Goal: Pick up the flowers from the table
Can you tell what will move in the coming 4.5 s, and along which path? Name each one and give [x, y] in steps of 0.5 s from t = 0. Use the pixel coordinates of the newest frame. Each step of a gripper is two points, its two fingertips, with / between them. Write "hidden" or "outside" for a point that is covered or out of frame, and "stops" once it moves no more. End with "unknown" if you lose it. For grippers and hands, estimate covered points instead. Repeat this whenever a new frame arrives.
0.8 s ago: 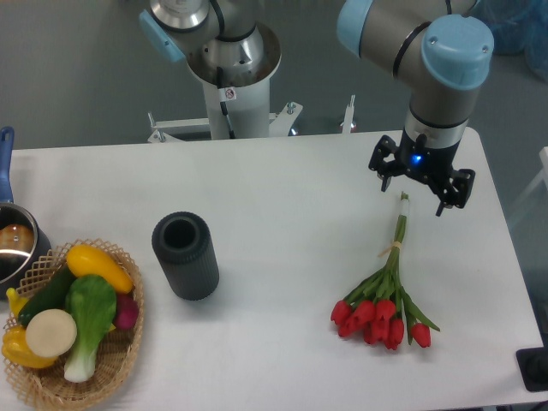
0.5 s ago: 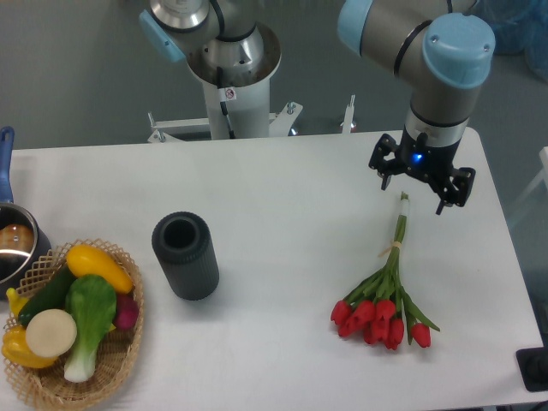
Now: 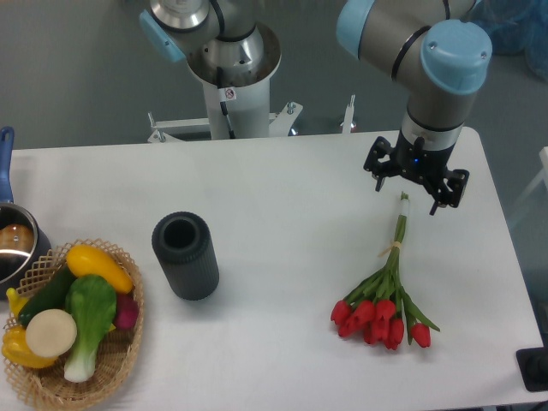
bunch of red tulips: [385, 296] [385, 296] [385, 296] [385, 296] [385, 296] [385, 296] [386, 296] [386, 296] [403, 293] [420, 290]
gripper: [430, 210]/[381, 188] [409, 220]/[361, 202] [412, 232]/[365, 214] [413, 246]/[367, 228] [413, 265]/[369, 248] [415, 276]/[371, 259] [411, 286]/[368, 268] [395, 285]/[378, 277] [398, 284]/[395, 282] [423, 272]/[422, 272]

